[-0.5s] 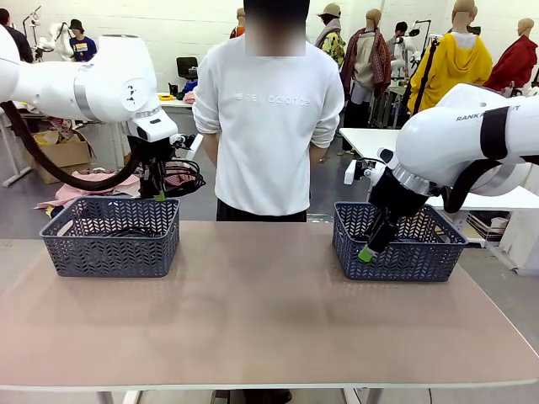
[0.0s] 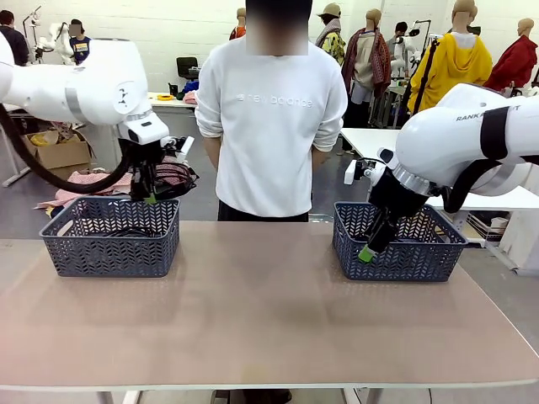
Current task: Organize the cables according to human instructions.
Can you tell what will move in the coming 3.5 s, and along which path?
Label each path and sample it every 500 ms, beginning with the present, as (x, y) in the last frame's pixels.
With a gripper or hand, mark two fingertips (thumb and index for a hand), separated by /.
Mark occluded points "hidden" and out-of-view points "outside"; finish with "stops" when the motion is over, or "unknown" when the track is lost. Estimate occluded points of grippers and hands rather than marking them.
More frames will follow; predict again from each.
coiled black cable: (168, 180) (153, 190) (138, 200) (134, 220) (135, 231) stops
hand on the left: outside outside outside outside outside (225, 216)/(230, 221) (218, 220)/(214, 227) (214, 211)/(212, 220)
hand on the right: outside outside outside outside outside outside (318, 224)/(323, 232) (307, 206)/(313, 220)
robot's left gripper: (154, 203)/(155, 200) (127, 214)/(128, 211) (120, 224)/(121, 220) (119, 230)/(123, 219) (117, 234)/(124, 214) stops

